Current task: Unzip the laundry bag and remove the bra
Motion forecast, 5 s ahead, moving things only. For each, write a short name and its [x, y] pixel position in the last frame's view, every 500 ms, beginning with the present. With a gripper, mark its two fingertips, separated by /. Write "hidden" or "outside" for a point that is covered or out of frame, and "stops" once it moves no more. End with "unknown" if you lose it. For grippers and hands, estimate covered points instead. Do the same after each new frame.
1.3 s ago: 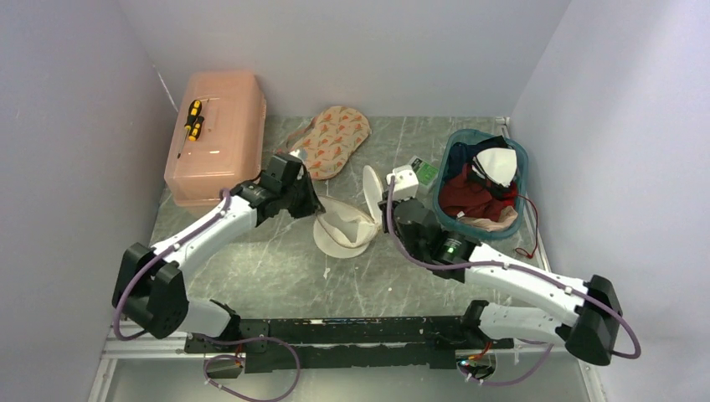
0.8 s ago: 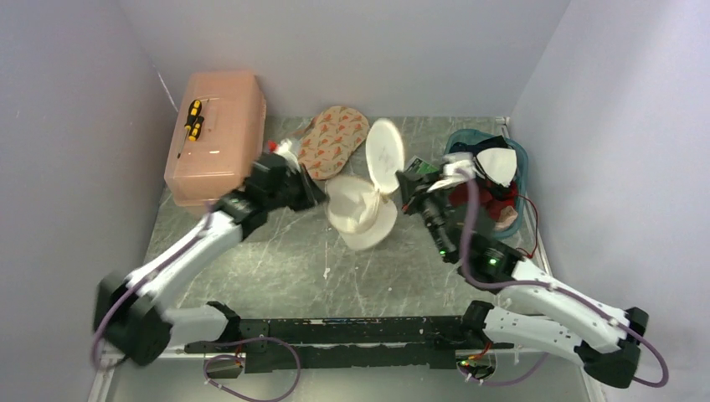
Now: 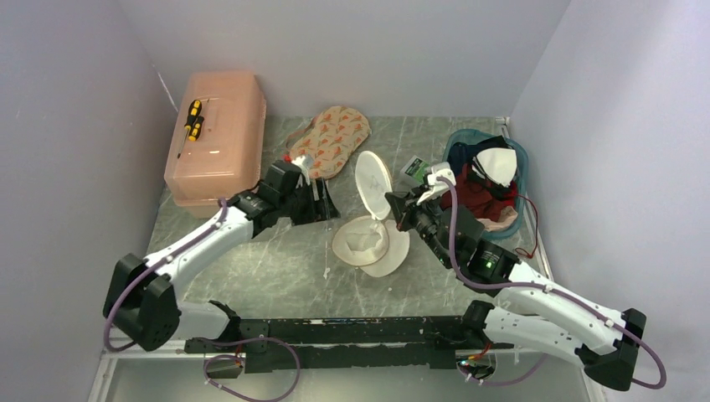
robot's left gripper: [319, 219]/[339, 215] [326, 243]/[344, 241] [341, 252]/[349, 251] [352, 185]/[352, 185] [315, 184]/[315, 184] [324, 211]/[324, 211] [326, 231]/[326, 231] [324, 231]/[324, 231] stops
robot's right gripper: [388, 193]/[389, 192] [398, 205]/[398, 205] [398, 206]/[399, 206] [404, 172]/[405, 172] [432, 176]/[433, 176] [416, 182]/[417, 183] [390, 210]/[410, 211] [377, 254]/[393, 259] [382, 239]/[388, 245] [375, 241]/[379, 245] [371, 219]/[371, 219]

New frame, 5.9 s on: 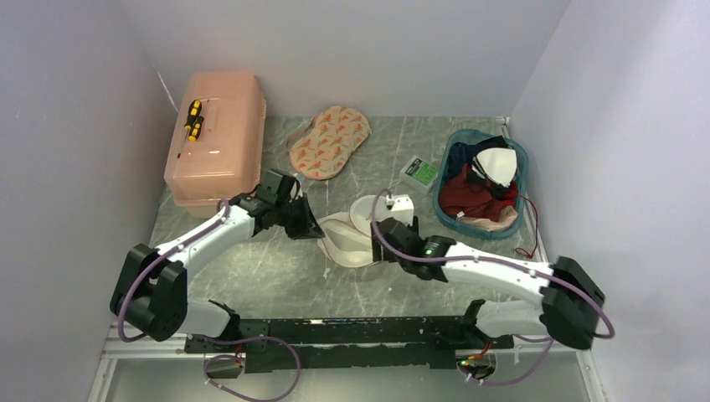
robot's left gripper: [323, 235]/[323, 235] [324, 234]/[324, 234] [323, 235]/[323, 235] [324, 228]/[324, 228] [327, 211]/[327, 211] [322, 226]/[322, 226] [319, 243]/[319, 243] stops
robot's right gripper: [377, 245]/[400, 242] [373, 248]/[389, 253] [375, 248]/[382, 252] [372, 221]/[372, 221] [383, 221]/[383, 221] [386, 222]/[387, 222] [375, 239]/[399, 240] [392, 233]/[410, 248] [385, 215]/[396, 229] [393, 217]/[393, 217] [377, 210]/[378, 210]

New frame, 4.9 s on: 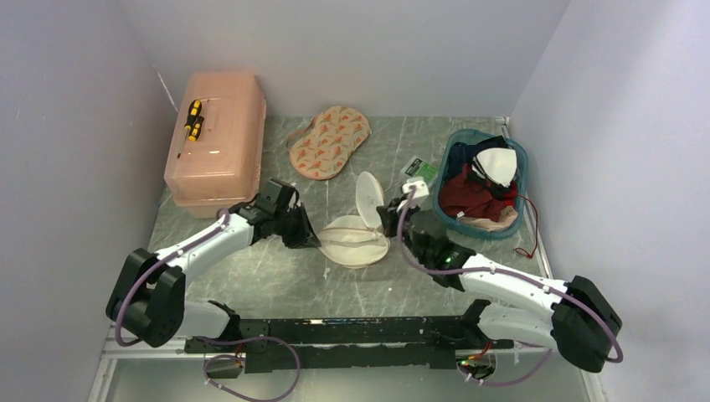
white round mesh laundry bag: [357, 228] [357, 234] [359, 233] [359, 233] [363, 228] [364, 229] [365, 235] [367, 241] [369, 246] stops
robot's left gripper: [319, 244]/[320, 244] [312, 225]/[334, 211] [344, 201]/[359, 179] [364, 188]/[378, 169] [370, 192]/[370, 192] [360, 201]/[360, 201] [357, 220]/[357, 220] [356, 240]/[356, 240] [355, 233]/[355, 233] [349, 236]/[349, 236] [333, 238]/[348, 238]
robot's right gripper: [378, 207]/[379, 207] [382, 219]/[383, 218] [383, 217]/[384, 216] [381, 218]/[382, 218] [367, 230]/[384, 218] [382, 208]/[412, 202] [383, 223]/[402, 229] [384, 237]/[401, 243] [384, 239]/[400, 244] [377, 241]/[386, 241] [371, 250]/[376, 250]

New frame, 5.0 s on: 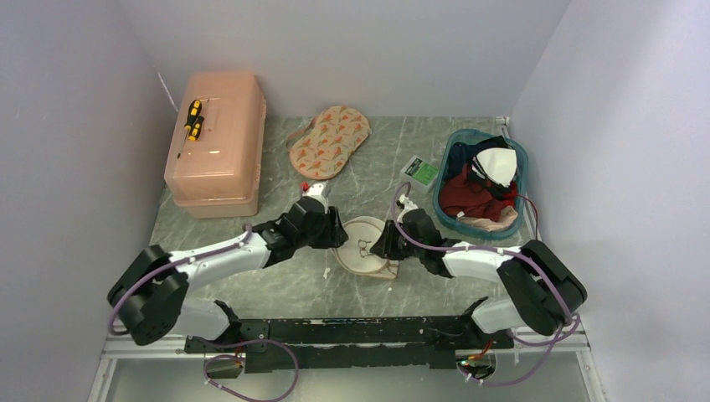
white round mesh laundry bag: [366, 248] [368, 248] [369, 247] [369, 247] [369, 247] [366, 248] [336, 246] [301, 247] [278, 253] [270, 254] [270, 254]
robot's left gripper: [333, 236]/[347, 236] [353, 250]/[353, 250] [355, 254]/[355, 254] [341, 248]/[352, 248] [322, 254]/[346, 251] [336, 254]/[341, 253] [314, 247]/[314, 247] [254, 269]/[254, 269] [240, 283]/[249, 273] [277, 241]/[277, 241] [285, 255]/[285, 255]
robot's right gripper: [371, 250]/[376, 250] [371, 249]/[376, 249] [370, 246]/[378, 246] [372, 233]/[390, 232] [380, 234]/[399, 236] [383, 236]/[401, 237] [383, 235]/[401, 236] [379, 237]/[396, 237] [376, 237]/[392, 237] stops

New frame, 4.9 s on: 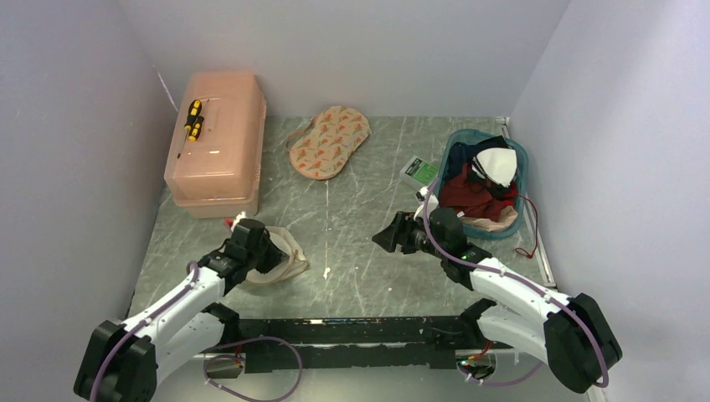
peach floral-print laundry bag: [330, 142] [330, 142] [330, 142] [330, 142] [330, 142] [330, 142] [330, 141] [333, 145] [342, 143] [355, 158] [363, 161]
robot's left gripper: [286, 255]/[286, 255] [284, 256]/[284, 256] [269, 224]/[291, 210] [261, 231]/[285, 218] [300, 210]/[321, 191] [318, 192]/[330, 169] [324, 178]/[330, 160] [325, 174]/[325, 174] [332, 164]/[333, 163] [321, 170]/[321, 170] [324, 173]/[324, 173]
robot's right gripper: [373, 237]/[389, 236] [374, 239]/[390, 238] [354, 176]/[374, 185] [326, 171]/[344, 185] [371, 184]/[390, 197] [392, 203]/[410, 213] [398, 221]/[417, 230] [401, 225]/[421, 232] [407, 205]/[430, 212] [400, 205]/[407, 217] [404, 199]/[406, 207]

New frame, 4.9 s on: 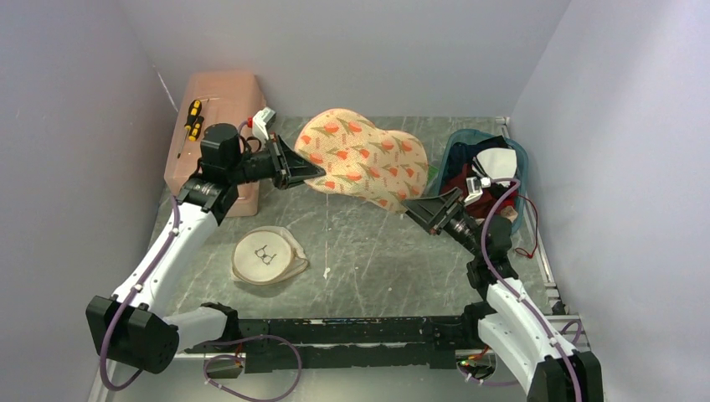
peach floral-print laundry bag: [363, 160] [364, 171] [372, 176] [387, 182] [396, 183] [390, 179] [387, 180] [369, 189] [357, 197] [350, 203] [346, 205]
robot's left gripper: [324, 172]/[324, 172] [322, 184]/[323, 184] [300, 178]/[318, 170] [321, 188]/[343, 217] [359, 207]/[384, 207] [372, 224]/[383, 202] [378, 202]/[381, 193] [369, 199]/[369, 198] [334, 203]/[334, 203] [332, 211]/[332, 210] [330, 209]/[330, 208]
robot's right gripper: [403, 200]/[406, 208] [404, 197]/[404, 199] [408, 199]/[408, 199] [416, 198]/[416, 199] [422, 199]/[422, 200] [417, 197]/[417, 197] [408, 198]/[408, 198] [401, 201]/[407, 209] [377, 236]/[394, 232] [362, 234]/[379, 227] [358, 226]/[369, 223]

